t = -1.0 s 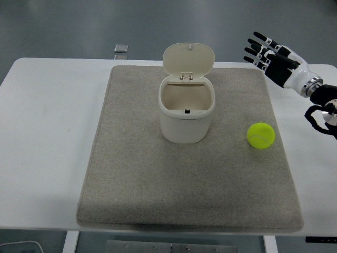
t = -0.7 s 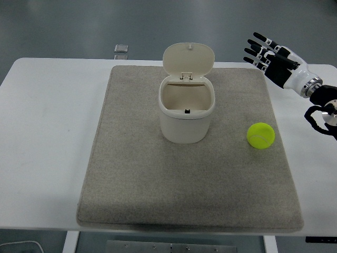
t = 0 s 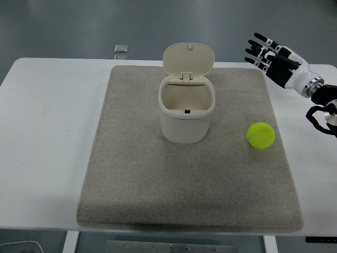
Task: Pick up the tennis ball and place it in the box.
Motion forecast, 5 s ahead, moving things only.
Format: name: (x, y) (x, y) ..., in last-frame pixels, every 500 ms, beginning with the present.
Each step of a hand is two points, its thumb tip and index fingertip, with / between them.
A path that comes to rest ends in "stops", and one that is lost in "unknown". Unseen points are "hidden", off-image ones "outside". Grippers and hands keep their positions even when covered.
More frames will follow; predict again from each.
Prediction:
black and white robot hand: (267, 57)/(255, 34) (269, 62)/(257, 37) (262, 59)/(265, 38) (267, 80)/(262, 50) (270, 111)/(255, 77) (266, 134)/(246, 103) (269, 143)/(249, 111) (266, 150)/(246, 119) (264, 150)/(246, 120) (262, 150)/(243, 122) (261, 151)/(245, 130)

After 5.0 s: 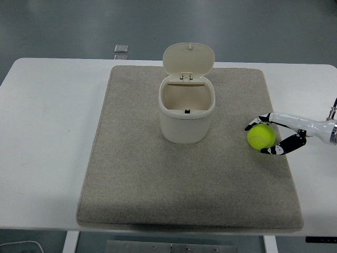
yellow-green tennis ball: (261, 137) (256, 126) (236, 86) (195, 85) (190, 87) (193, 94) (191, 104) (181, 108) (183, 108) stops
black and white robot hand: (261, 151)/(245, 130) (255, 140)/(240, 117) (235, 103)/(218, 76) (195, 101)/(177, 74) (189, 102)/(173, 76) (192, 110)/(176, 85) (197, 109)/(178, 77) (229, 99)/(210, 65) (261, 63)/(256, 36) (277, 65)/(259, 39) (272, 58)/(254, 36)

